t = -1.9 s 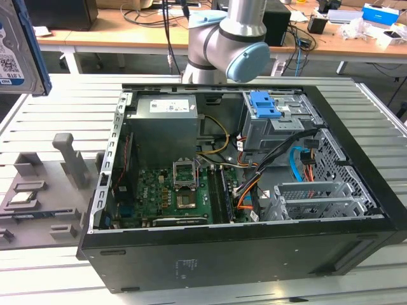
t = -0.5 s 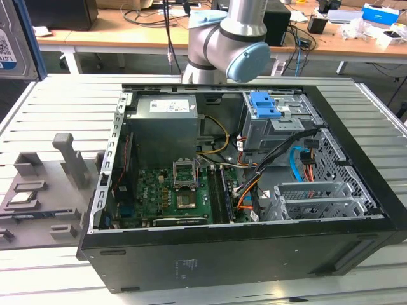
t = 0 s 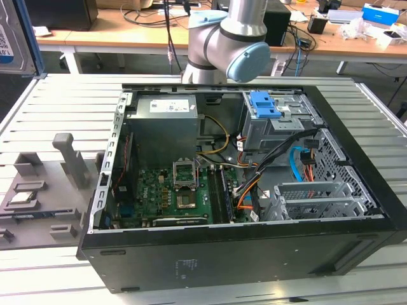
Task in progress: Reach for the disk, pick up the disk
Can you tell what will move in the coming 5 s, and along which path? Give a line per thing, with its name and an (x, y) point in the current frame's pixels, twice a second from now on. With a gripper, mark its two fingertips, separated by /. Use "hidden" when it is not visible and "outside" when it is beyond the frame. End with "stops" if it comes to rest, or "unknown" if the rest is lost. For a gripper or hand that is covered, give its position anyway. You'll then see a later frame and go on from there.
hard disk in blue caddy: (4, 25) (3, 22) (3, 19) (3, 15) (2, 13) (2, 10) (2, 7) (2, 5) (2, 4) stops

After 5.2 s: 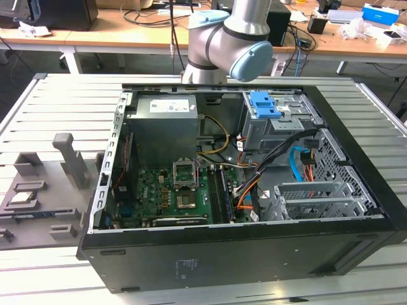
hard disk in blue caddy: (4, 1) (5, 1) (6, 1) (8, 1) (9, 1) (11, 1) (13, 1) stops

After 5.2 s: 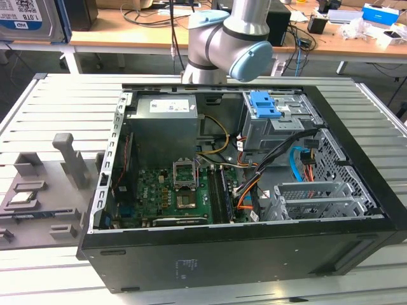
hard disk in blue caddy: (15, 3) (16, 3) (17, 4) (18, 6) (20, 8) (23, 13) (27, 19) (31, 25) (35, 30) (46, 36) (58, 42)
gripper: outside outside outside outside outside outside outside outside (11, 2)/(3, 9) (30, 11)/(24, 19) (38, 16)/(32, 24)

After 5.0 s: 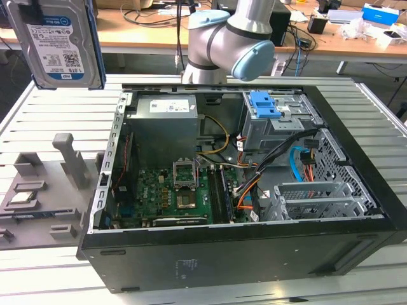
hard disk in blue caddy: (58, 42) (65, 43) (72, 44) (79, 45) (90, 46) (104, 47) (118, 48) (133, 48) (146, 49) (157, 49) (168, 50)
gripper: (38, 16)/(32, 24) (47, 19)/(41, 26) (55, 21)/(50, 28) (65, 22)/(60, 30) (80, 24)/(76, 31) (93, 25)/(90, 33) (105, 26)/(103, 34) (119, 27)/(118, 35) (130, 28)/(129, 36) (144, 29)/(144, 37) (156, 30)/(156, 38)

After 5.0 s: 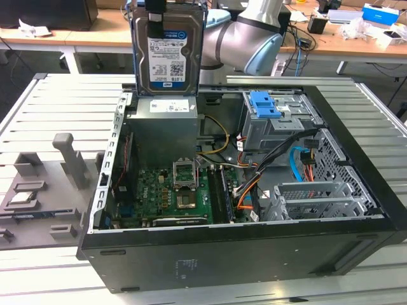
hard disk in blue caddy: (168, 50) (185, 51) (198, 51) (209, 52) (217, 52) (226, 53) (230, 54) (231, 57) (232, 60) (233, 63) (234, 65)
gripper: (156, 30)/(156, 38) (174, 32)/(175, 39) (187, 32)/(188, 40) (198, 33)/(200, 40) (208, 33)/(210, 41) (218, 34)/(221, 42) (219, 36)/(222, 43) (219, 38)/(222, 46) (220, 42)/(223, 50) (221, 44)/(224, 52) (222, 47)/(225, 56)

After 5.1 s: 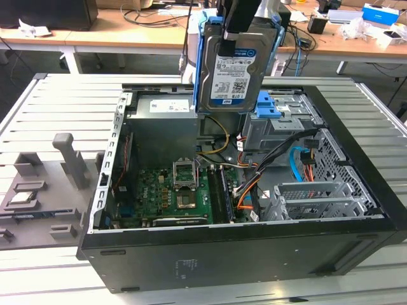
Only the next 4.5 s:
hard disk in blue caddy: (234, 66) (235, 68) (235, 70) (236, 73) (237, 75) (238, 78) (239, 80) (239, 82) (240, 85) (241, 86)
gripper: (222, 48)/(225, 56) (222, 51)/(226, 60) (223, 53)/(226, 62) (224, 55)/(227, 64) (224, 57)/(228, 67) (225, 59)/(228, 69) (225, 61)/(229, 72) (226, 64)/(230, 74) (226, 66)/(230, 77) (227, 68)/(231, 79)

